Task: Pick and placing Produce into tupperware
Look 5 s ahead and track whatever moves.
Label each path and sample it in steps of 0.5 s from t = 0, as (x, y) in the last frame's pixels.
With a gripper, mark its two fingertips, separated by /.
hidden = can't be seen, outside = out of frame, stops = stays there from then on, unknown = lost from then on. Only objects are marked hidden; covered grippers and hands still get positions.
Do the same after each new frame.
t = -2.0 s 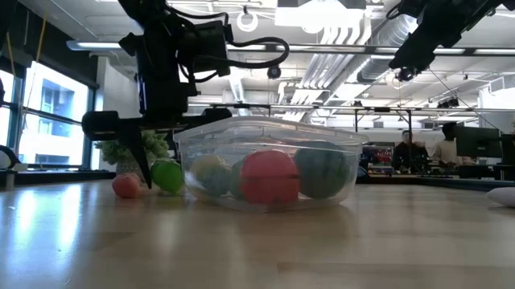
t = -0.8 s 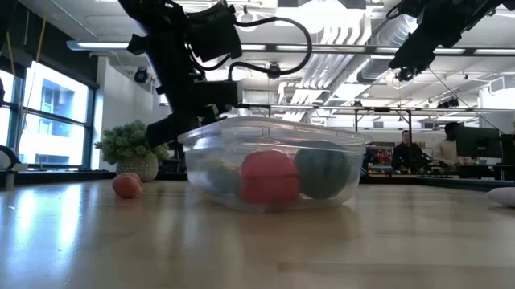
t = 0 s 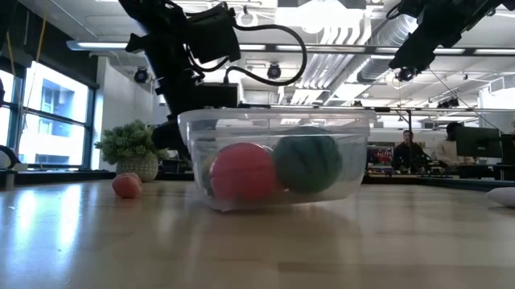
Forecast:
green lime: hidden hidden (245, 83) (248, 97) (251, 111) (254, 124) (253, 127) (253, 136) (254, 146) stops
toy watermelon: (307, 160) (319, 169) (325, 169) stops
robot's left gripper: (217, 160)/(211, 172) (230, 145)/(226, 154) (260, 92)/(252, 84) (286, 48)/(264, 26) (272, 137)/(253, 135) (274, 134)/(256, 133) (270, 136)/(257, 138) (270, 136)/(257, 138) (263, 127)/(244, 125) (212, 67)/(195, 52) (162, 50)/(151, 39)

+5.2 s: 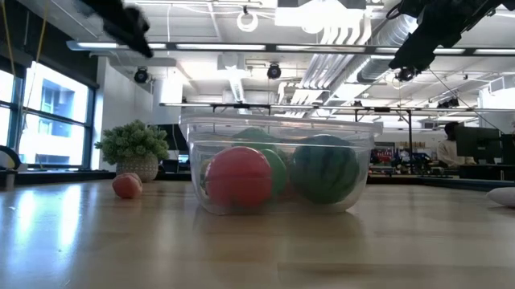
green lime: (254, 149) (254, 149) (254, 149) (254, 149) (254, 149) (254, 149) (254, 149) (254, 149) (254, 149) (265, 149) (264, 149)
small red fruit: (127, 185) (127, 185) (127, 185) (127, 185) (127, 185) (127, 185) (127, 185) (130, 182) (154, 153) (211, 79) (231, 79)
clear plastic container: (281, 163) (281, 163) (281, 163) (281, 163) (281, 163) (281, 163) (281, 163) (281, 163) (281, 163) (291, 163) (290, 163)
smooth green toy fruit: (263, 174) (263, 174) (263, 174) (263, 174) (263, 174) (263, 174) (263, 174) (263, 174) (263, 174) (274, 175) (273, 175)
robot's left gripper: (154, 57)/(141, 40) (117, 143)/(95, 134) (132, 160)/(106, 161) (139, 178)/(113, 181) (144, 189)/(119, 195) (150, 185)/(128, 192) (143, 190)/(124, 195) (140, 188)/(128, 191) (166, 160)/(156, 159) (226, 72)/(218, 64) (242, 101)/(233, 97)

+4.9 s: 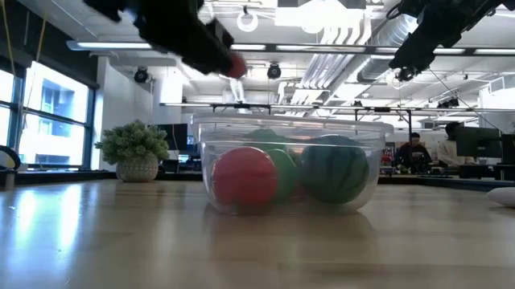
small red fruit: (232, 65) (229, 135) (229, 135) (229, 136) hidden hidden hidden hidden hidden hidden hidden
clear plastic container: (291, 163) (282, 163) stops
large red toy fruit: (245, 177) (234, 177) (232, 177) stops
toy watermelon: (334, 169) (325, 168) stops
robot's left gripper: (242, 76)/(233, 70) (238, 145)/(230, 144) (239, 144)/(230, 144) (242, 144)/(230, 143) (250, 98)/(237, 89) (209, 27)/(201, 19) outside outside (139, 15)/(139, 15) outside outside

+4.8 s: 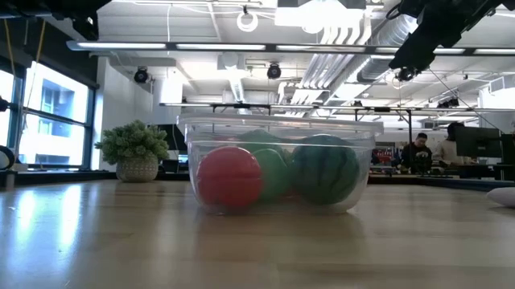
robot's left gripper: outside outside (128, 23)/(128, 23) (131, 52)/(131, 52) (131, 66)/(131, 66) stops
robot's right gripper: (394, 57)/(389, 66) (394, 57)/(389, 66) (394, 57)/(389, 66) (394, 57)/(389, 66) (394, 57)/(389, 66) (378, 39)/(375, 49) outside outside outside outside/(407, 10) (402, 46)/(396, 55)

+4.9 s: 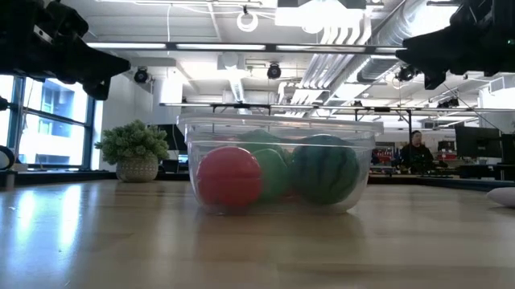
robot's right gripper: (402, 44)/(396, 53) (399, 64)/(398, 66) (398, 87)/(398, 87) (398, 93)/(398, 93) (398, 93)/(398, 94) (398, 93)/(398, 94) (398, 93)/(398, 94) (398, 93)/(398, 94) (398, 94)/(398, 94) (393, 75)/(393, 75) (395, 50)/(395, 50)

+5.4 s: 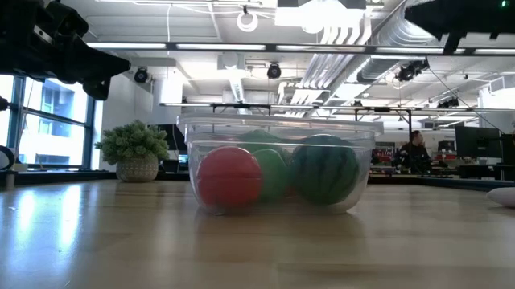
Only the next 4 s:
green lime: (260, 150) (260, 150) (260, 150) (256, 150) (237, 148) (231, 148) stops
clear plastic container: (280, 163) (280, 163) (280, 163) (274, 162) (246, 161) (239, 161) stops
large red toy fruit: (229, 177) (229, 177) (229, 177) (222, 177) (190, 177) (181, 177) stops
toy watermelon: (324, 169) (324, 169) (324, 169) (320, 168) (302, 167) (295, 169) stops
smooth green toy fruit: (265, 175) (265, 175) (265, 175) (260, 175) (237, 174) (231, 175) stops
robot's right gripper: (404, 15)/(404, 19) (363, 52)/(364, 55) (329, 120)/(328, 123) (315, 153)/(313, 156) (309, 140)/(305, 144) (305, 152)/(303, 154) (296, 177)/(294, 178) (295, 191)/(293, 191) (296, 192)/(292, 191)

